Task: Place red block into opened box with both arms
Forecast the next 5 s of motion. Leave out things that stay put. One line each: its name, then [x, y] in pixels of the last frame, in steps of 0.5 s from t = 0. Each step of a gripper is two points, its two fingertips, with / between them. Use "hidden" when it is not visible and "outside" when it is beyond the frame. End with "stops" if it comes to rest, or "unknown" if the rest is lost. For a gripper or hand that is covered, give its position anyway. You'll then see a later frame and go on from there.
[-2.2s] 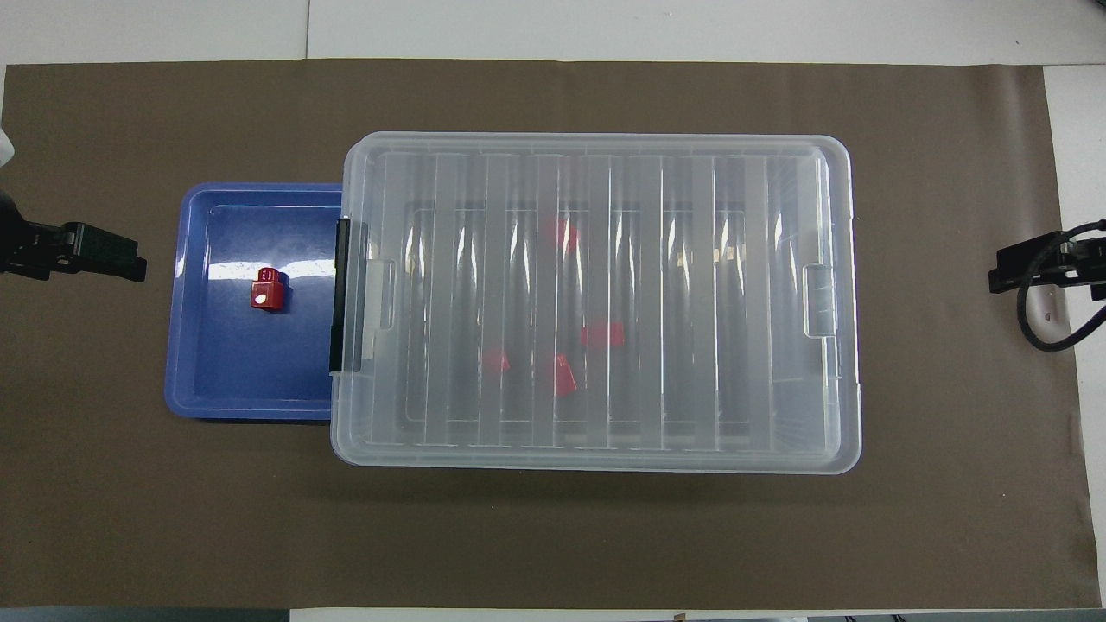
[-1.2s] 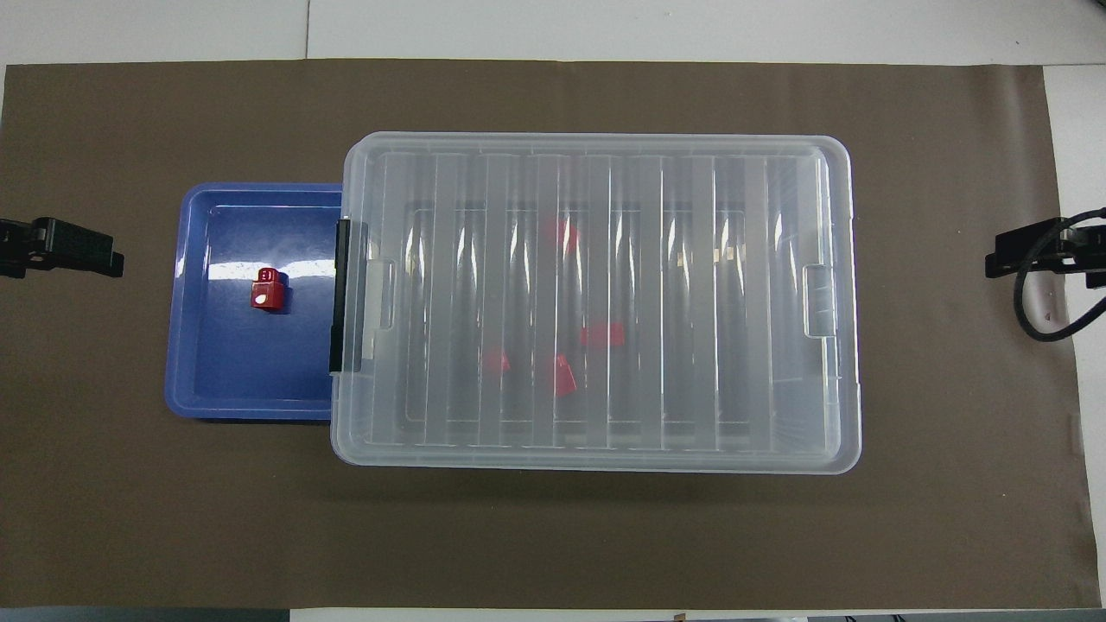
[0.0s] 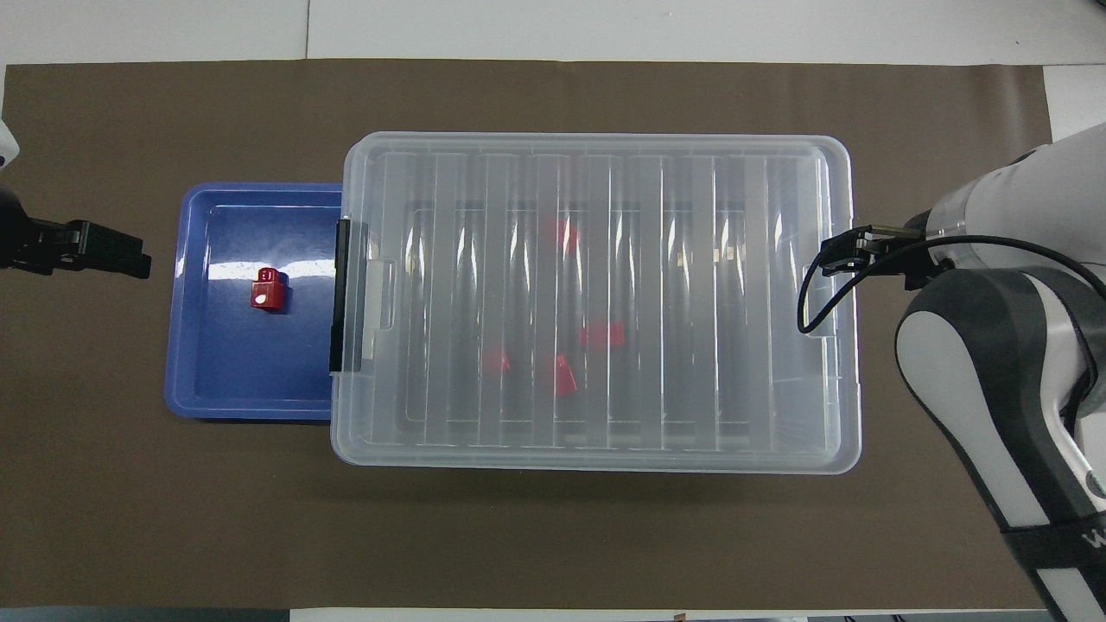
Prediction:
clear plastic lid: [598, 302] [598, 302] [598, 302] [629, 301] [672, 301] [712, 303] [750, 304] [770, 304] [779, 304] stops
red block: [266, 290] [266, 290] [266, 290] [266, 290] [266, 290] [266, 290] [266, 290] [265, 290] [252, 286] [225, 268] [324, 276]
robot's left gripper: [134, 263]/[42, 262] [137, 249]/[46, 247] [174, 246]/[89, 244] [235, 266]/[162, 262] [273, 282]/[207, 278] [287, 286]/[226, 282] [286, 288]/[227, 284] [283, 285]/[238, 283] [268, 288]/[247, 288] [228, 265]/[202, 263] [330, 267]/[302, 263]
robot's right gripper: [902, 279]/[827, 267] [886, 289]/[813, 276] [901, 295]/[830, 288] [932, 290]/[860, 286] [977, 289]/[905, 284] [1026, 292]/[954, 289] [1059, 294]/[987, 293] [1082, 297]/[1010, 297] [1089, 296]/[1016, 296] [1104, 265]/[1022, 268] [1098, 296]/[1004, 292]

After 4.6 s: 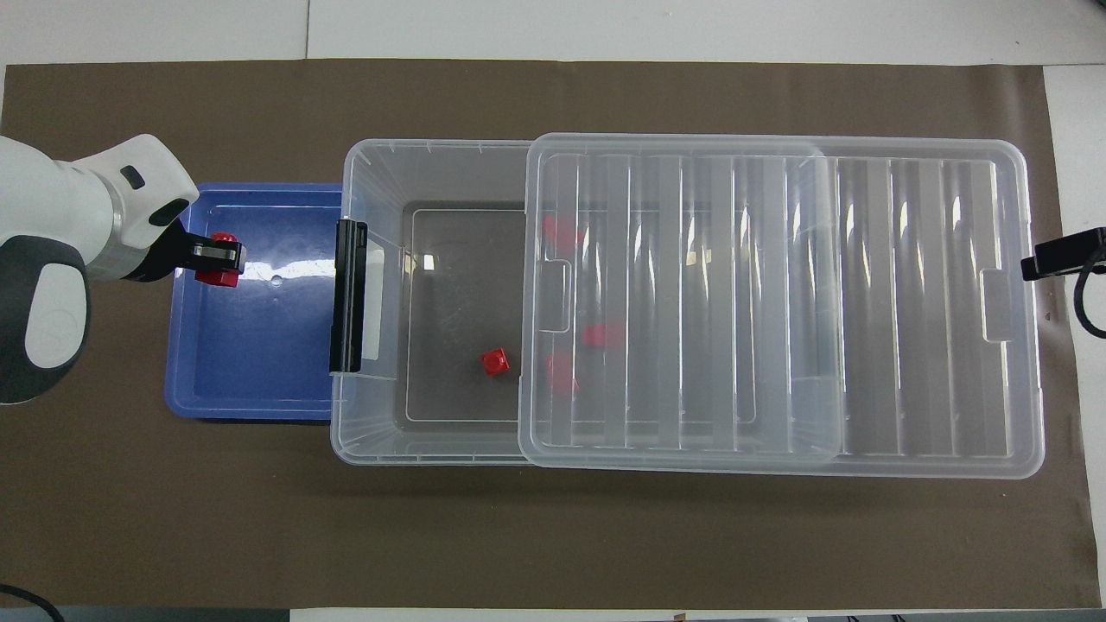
red block: [218, 259] [367, 283] [432, 275] [446, 275] [452, 278] [443, 276] [426, 273] [413, 271] stops
robot's left gripper: [237, 259]/[209, 256] [375, 276]/[347, 273] [442, 268]/[416, 267] [459, 268]/[436, 268] [461, 270]/[439, 270] [475, 259]/[418, 259] [467, 254]/[401, 254] [459, 262]/[390, 262] [418, 268]/[338, 270] [296, 238]/[216, 240] [189, 215]/[103, 217]
robot's right gripper: outside/[1032, 269] [1099, 299]/[1005, 294] [1085, 308]/[986, 304] [1064, 303]/[969, 300] [1078, 294]/[981, 289] outside/[1015, 288] [1101, 291]/[1006, 284] [1101, 291]/[1006, 284] [1100, 291]/[1005, 284] [1095, 286]/[1000, 280] outside/[1015, 260]

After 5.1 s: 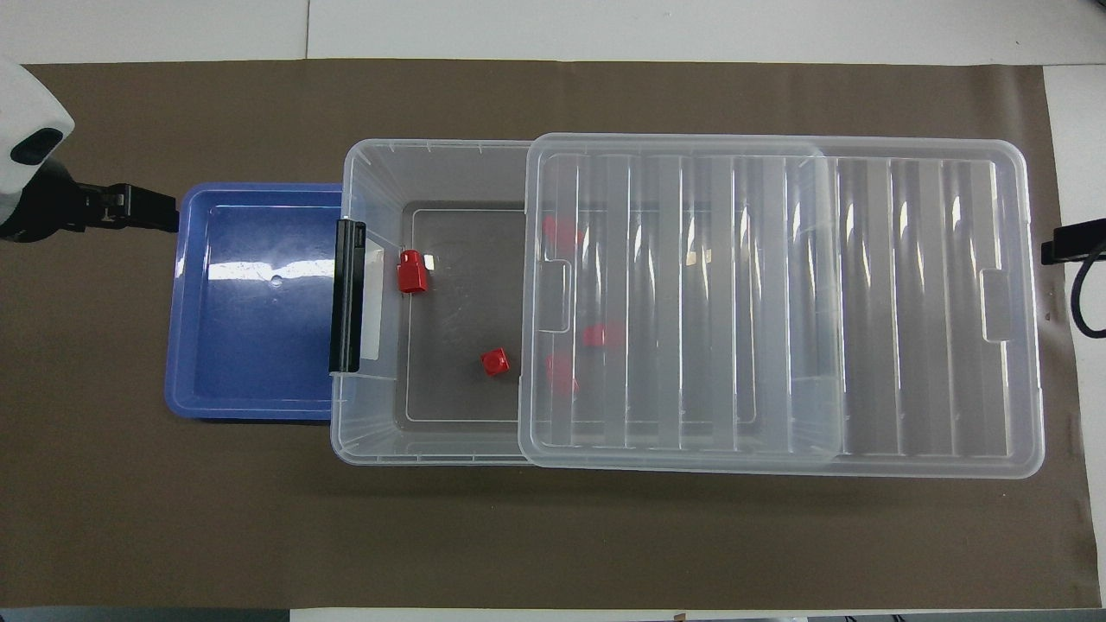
clear plastic lid: [779, 304] [779, 304] [779, 304] [779, 304] [777, 304] [762, 304] [703, 300] [665, 299] [638, 299] [623, 300] [608, 301]
robot's left gripper: [165, 217]/[76, 218] [124, 240]/[32, 242] [110, 260]/[15, 262] [120, 265]/[25, 266] stops
robot's right gripper: outside/[1047, 252] outside/[1088, 286] [1095, 307]/[1094, 307] [1045, 294]/[1044, 294] [1040, 294]/[1039, 294] [1020, 290]/[1020, 290] [970, 283]/[969, 283] [918, 280]/[918, 280] [888, 281]/[888, 281] [879, 283]/[878, 283] [866, 285]/[865, 285]

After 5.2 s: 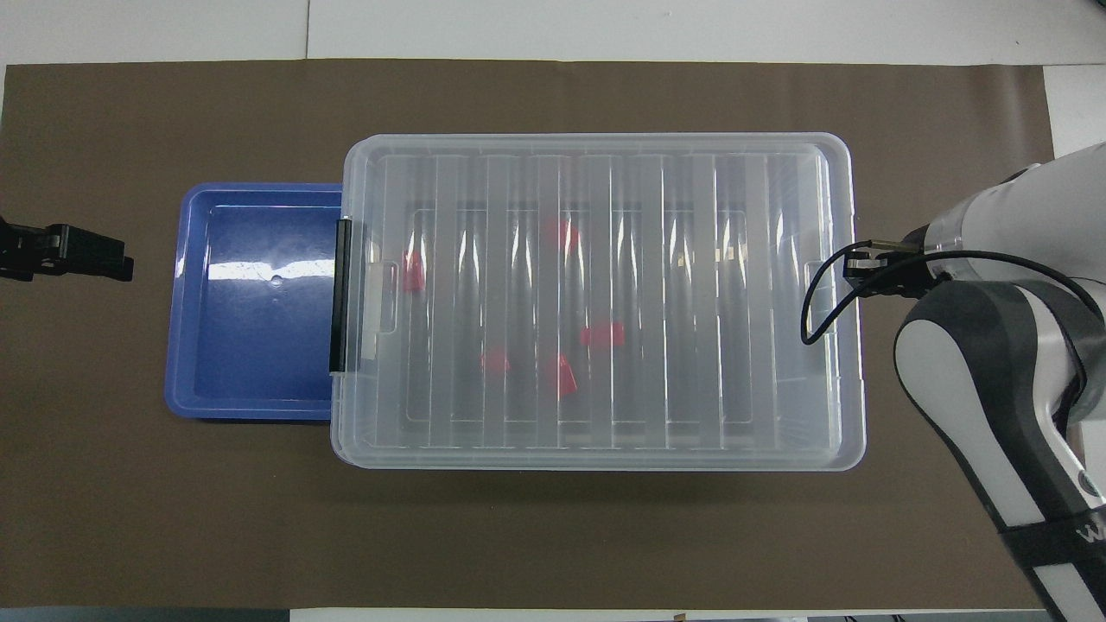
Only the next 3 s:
robot's right gripper: [863, 286]/[862, 286] [862, 286]/[861, 286] [865, 282]/[865, 282] [978, 278]/[978, 278] [1035, 295]/[1018, 293] [1102, 304]/[1010, 296] [1098, 302]/[1004, 293]

